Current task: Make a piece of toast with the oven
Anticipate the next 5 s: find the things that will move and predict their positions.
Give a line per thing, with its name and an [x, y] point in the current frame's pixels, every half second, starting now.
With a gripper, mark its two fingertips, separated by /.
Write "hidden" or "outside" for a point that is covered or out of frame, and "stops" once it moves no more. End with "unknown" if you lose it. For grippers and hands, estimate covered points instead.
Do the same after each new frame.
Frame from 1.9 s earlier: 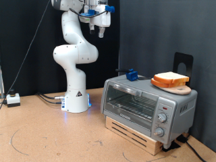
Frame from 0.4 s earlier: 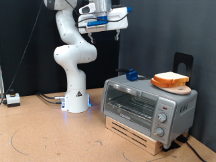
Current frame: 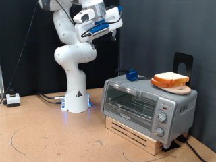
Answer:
glass oven door with handle: [129, 105] [129, 105] [129, 105] [129, 105] [129, 105] [129, 105] [129, 105] [129, 106] [127, 106] [126, 107] [125, 108]
gripper: [96, 48]/[112, 41] [96, 50]/[110, 40] [98, 64]/[113, 55] [101, 65]/[114, 55] [107, 73]/[119, 63] [111, 85]/[123, 75] [111, 92]/[123, 83] [108, 96]/[121, 87] [103, 98]/[117, 89] [99, 105]/[113, 96] [95, 109]/[110, 100]

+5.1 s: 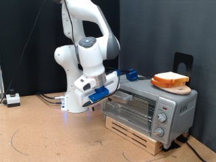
glass oven door with handle: [125, 108] [124, 109] [124, 108] [127, 107] [129, 105] [129, 105] [129, 105] [128, 106] [124, 108] [119, 119] [113, 131]
gripper: [94, 109]/[109, 101] [93, 110]/[108, 101] [94, 110]/[109, 101] [101, 109]/[115, 99] [110, 103]/[122, 93] [114, 97]/[126, 86] [106, 90]/[119, 81] [99, 92]/[113, 84] [87, 97]/[103, 91] [75, 110]/[93, 106] [72, 119]/[91, 115]

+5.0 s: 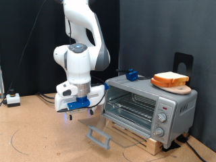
gripper: [72, 119]/[91, 115] [69, 125]/[88, 121] [73, 124]/[91, 117] [84, 106]/[98, 92] [87, 88]/[99, 73] [100, 77]/[107, 61] [113, 61]/[110, 46] [118, 57]/[110, 45] [126, 49]/[116, 42] [127, 49]/[118, 44] [129, 50]/[120, 46]

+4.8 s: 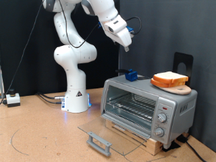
black-handled fork with blue grip block: [132, 75] [132, 75] [132, 75] [132, 75] [133, 75] [134, 75] [134, 67] [134, 61] [130, 61] [119, 64] [114, 70]
gripper: [126, 50]/[118, 45] [131, 57]/[122, 53] [131, 67]/[122, 63] [135, 74]/[126, 69] [138, 78]/[128, 73] [137, 77]/[130, 74] [137, 75]/[132, 72] [135, 62]/[130, 60] [134, 63]/[128, 63] [123, 65]/[117, 65] [116, 71]/[112, 72]

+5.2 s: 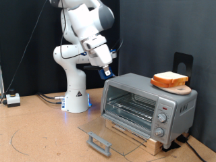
black-handled fork with blue grip block: [107, 72] [95, 77] [94, 79] [102, 81] [108, 83] [116, 83] [126, 81] [129, 81] [132, 83] [137, 82] [141, 81]
gripper: [108, 75]/[105, 74] [94, 80]/[92, 78] [94, 81]/[92, 80] [98, 83]/[96, 81] [108, 86]/[105, 83] [113, 87]/[110, 84] [127, 84]/[123, 81] [129, 81]/[125, 79] [131, 86]/[127, 83] [138, 85]/[134, 82] [141, 84]/[137, 81]

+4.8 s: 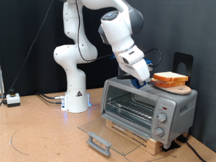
black-handled fork with blue grip block: [140, 81] [142, 80] [147, 80] [153, 78] [154, 79] [154, 79] [154, 78] [152, 75] [145, 73] [137, 71] [125, 70]
slice of bread: [170, 77] [170, 76] [170, 76] [170, 76] [170, 75] [169, 74] [169, 72] [167, 68] [161, 66] [154, 64] [143, 63]
gripper: [141, 84]/[136, 81] [142, 83]/[137, 81] [147, 82]/[142, 80] [153, 81]/[147, 78] [154, 81]/[149, 78] [154, 82]/[149, 79] [154, 82]/[149, 79] [151, 78]/[147, 75] [146, 73]/[141, 70] [136, 74]/[131, 72] [118, 68]/[115, 65]

